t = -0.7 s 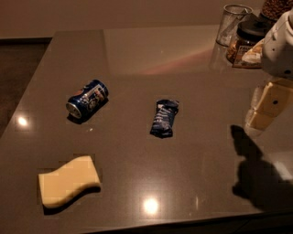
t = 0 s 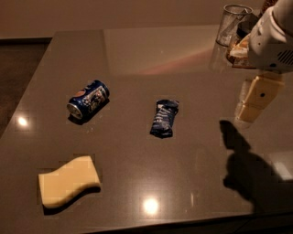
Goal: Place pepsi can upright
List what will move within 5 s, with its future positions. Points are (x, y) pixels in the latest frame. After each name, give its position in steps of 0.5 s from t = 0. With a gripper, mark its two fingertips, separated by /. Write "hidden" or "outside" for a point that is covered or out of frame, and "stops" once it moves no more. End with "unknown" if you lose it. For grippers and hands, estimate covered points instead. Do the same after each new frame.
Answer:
blue pepsi can: (88, 100) (87, 99) (87, 99) (87, 99) (87, 99) (87, 99) (87, 99) (88, 99) (91, 99) (96, 89) (102, 77)
robot gripper: (242, 125)/(231, 54) (207, 107)/(191, 43) (176, 96)/(155, 36) (147, 97)/(113, 42) (126, 103)/(82, 56) (117, 110)/(69, 72) (113, 116)/(62, 84) (107, 120)/(62, 94) (95, 121)/(70, 107) (95, 109)/(76, 95) (95, 94)/(79, 77)

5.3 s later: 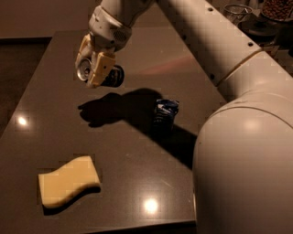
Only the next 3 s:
blue pepsi can: (100, 74) (94, 77) (92, 82) (92, 85) (93, 87) (96, 87) (98, 87)
robot gripper: (91, 87)/(77, 69) (81, 85)/(72, 67) (78, 86)/(70, 68) (79, 87)/(74, 69) (81, 88)/(77, 70) (83, 87)/(81, 69) (86, 85)/(86, 69)

